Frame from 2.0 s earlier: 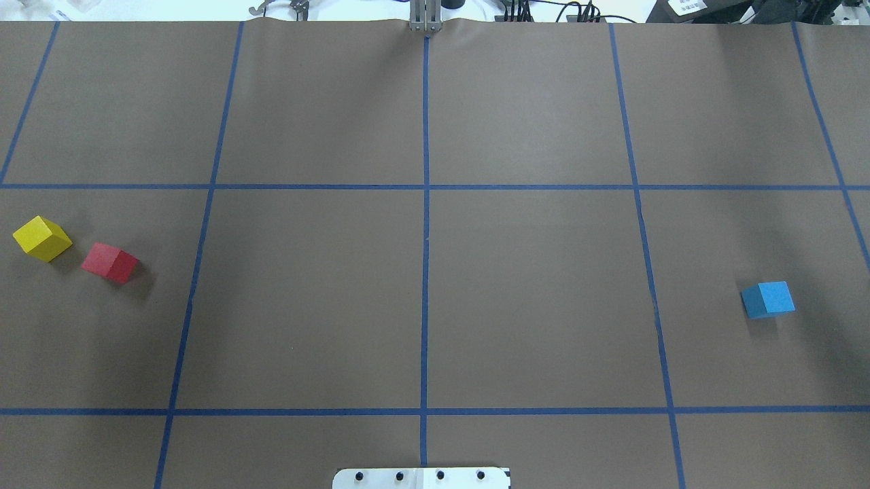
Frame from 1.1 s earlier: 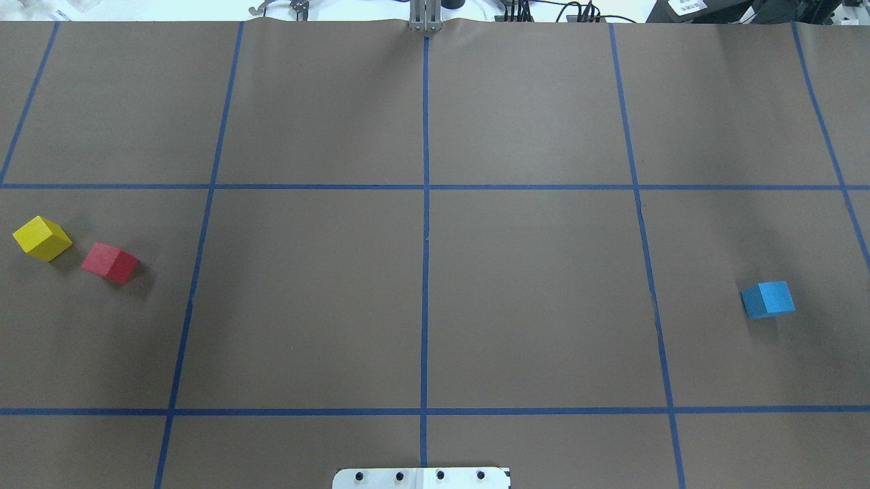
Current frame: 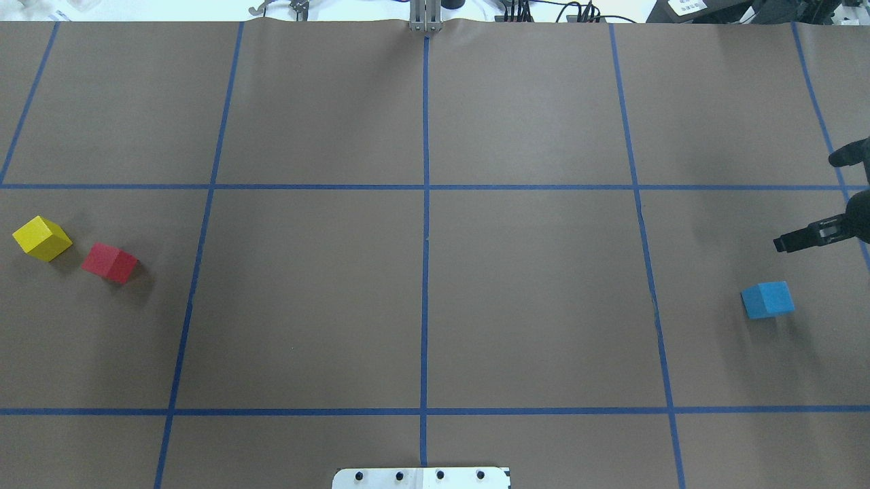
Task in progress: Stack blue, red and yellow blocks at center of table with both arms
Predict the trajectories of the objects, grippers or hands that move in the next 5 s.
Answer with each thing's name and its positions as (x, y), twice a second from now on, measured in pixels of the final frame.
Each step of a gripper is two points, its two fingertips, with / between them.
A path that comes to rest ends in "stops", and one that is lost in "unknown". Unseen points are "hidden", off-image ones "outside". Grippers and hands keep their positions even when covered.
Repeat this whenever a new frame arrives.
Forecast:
blue block: (768, 300) (768, 300) (768, 300) (766, 298) (705, 264) (616, 232) (517, 218) (435, 223) (427, 228) stops
robot's right gripper: (779, 244)/(826, 230) (749, 293)/(795, 283) (752, 303)/(798, 292) (745, 304)/(771, 297) (696, 275)/(720, 269) (596, 230)/(622, 225) (485, 215)/(512, 211) (419, 226)/(446, 223) (413, 231)/(440, 230) (397, 225)/(442, 225) (425, 149)/(478, 150)

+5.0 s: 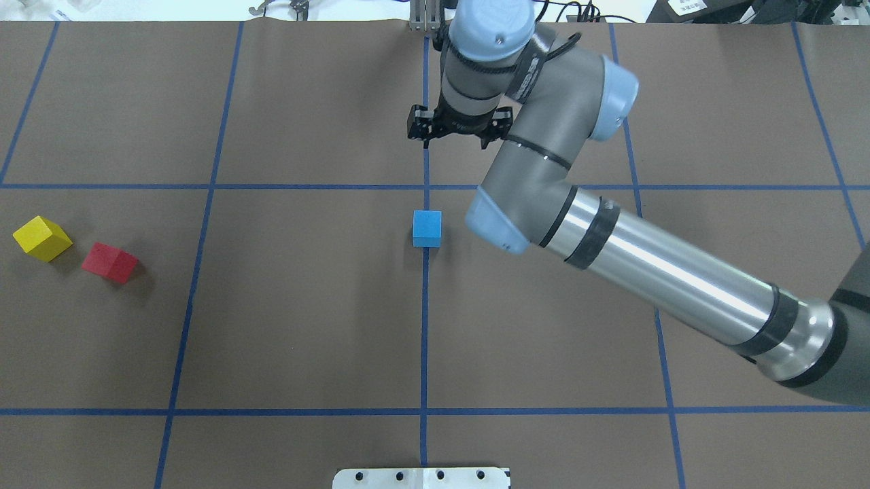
red block: (110, 262) (110, 262) (110, 262) (111, 263) (116, 266) (142, 240) (171, 206) (249, 188) (360, 181) (388, 193) (408, 207)
robot's left gripper: outside outside/(28, 139) (69, 213)/(114, 224) (91, 242)/(136, 256) (104, 257)/(141, 269) (110, 260)/(135, 269) (136, 213)/(165, 220) (233, 172)/(264, 174) (347, 175)/(379, 174) (401, 201)/(432, 201) (410, 206)/(439, 207)
robot's right gripper: (429, 145)/(482, 145) (575, 81)/(627, 77) (729, 109)/(780, 97) (765, 126)/(817, 112) (767, 125)/(818, 111) (767, 125)/(819, 112) (780, 139)/(831, 125) (856, 169)/outside outside outside outside

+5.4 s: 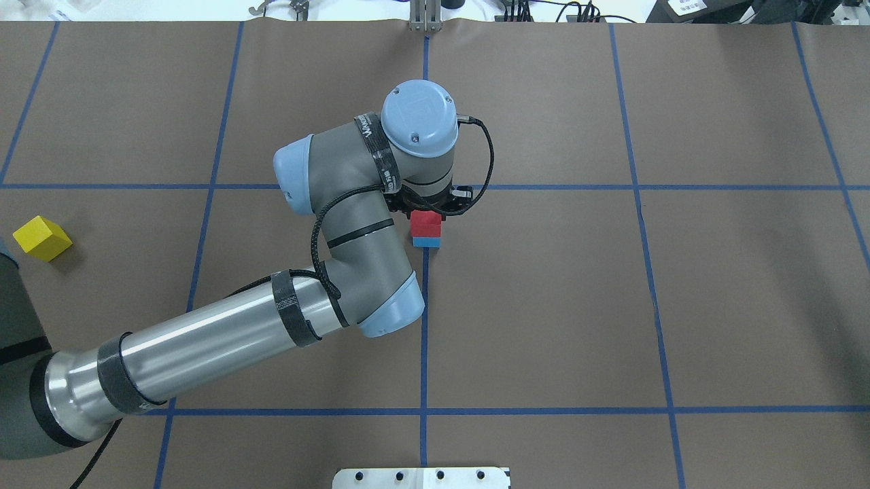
robot's left gripper: (413, 215)/(442, 217) (414, 217)/(443, 219) (413, 215)/(442, 217) (412, 211)/(441, 213) (412, 213)/(441, 215) (412, 215)/(442, 217) (414, 215)/(443, 217) (407, 216)/(448, 218) (404, 199)/(456, 203) (296, 148)/(350, 160) (94, 96)/(144, 121)

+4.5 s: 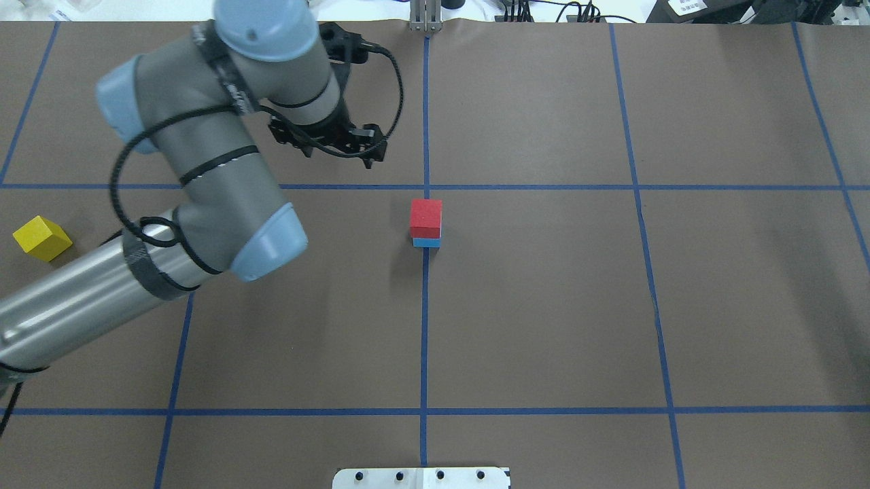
yellow block: (42, 238) (42, 238) (42, 238) (42, 238) (42, 238) (42, 238) (43, 238) (44, 238) (48, 240) (69, 230) (118, 195)
robot's left gripper: (310, 152)/(364, 163) (109, 97)/(160, 122) outside/(16, 155) outside/(35, 195) (19, 214)/(58, 234) (15, 219)/(51, 244) (17, 223)/(51, 248) (32, 233)/(65, 260) (37, 236)/(67, 260) (59, 232)/(77, 247) (112, 189)/(135, 199)

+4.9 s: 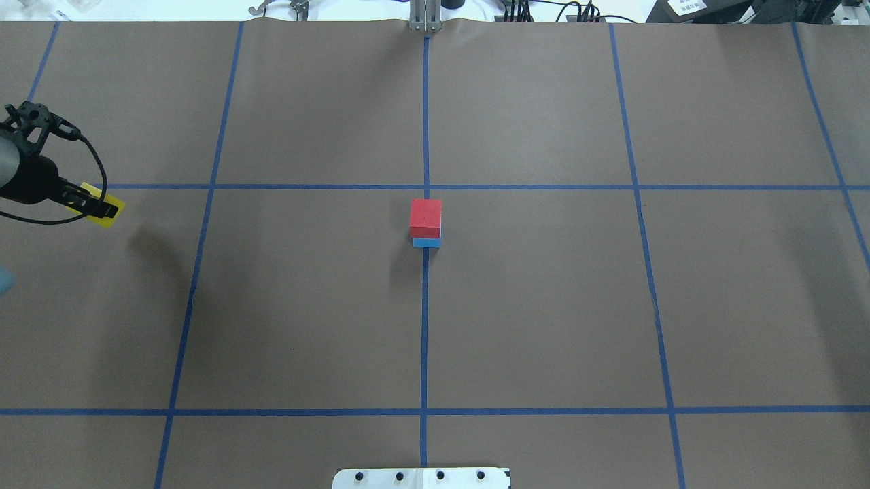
yellow block: (96, 204) (185, 168) (282, 158) (385, 167) (404, 182) (418, 197) (426, 206) stops
robot's left gripper: (95, 202)/(117, 214) (176, 158)/(201, 164) (284, 154)/(314, 155) (371, 166)/(404, 164) (407, 196)/(439, 196) (411, 207)/(442, 208) stops

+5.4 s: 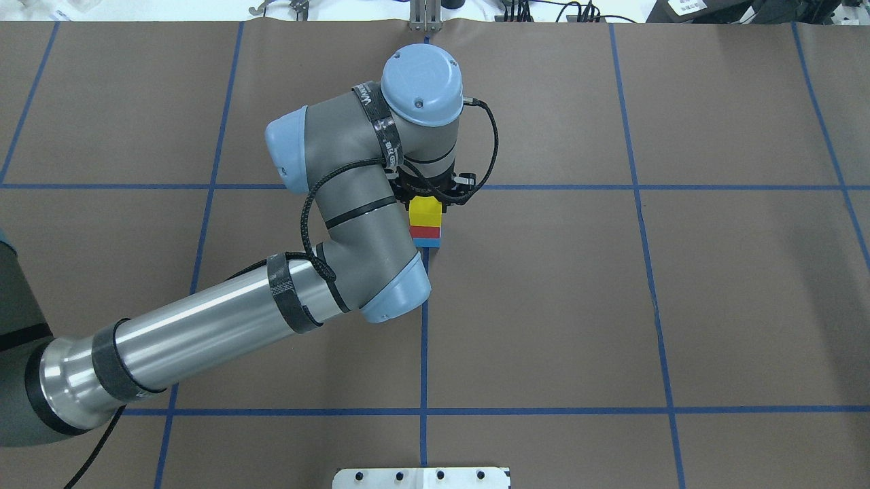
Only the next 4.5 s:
robot's left gripper: (411, 207)/(443, 210) (401, 203)/(454, 207) (383, 187)/(442, 192) (227, 161)/(286, 178) (18, 131)/(71, 158) outside outside outside outside outside

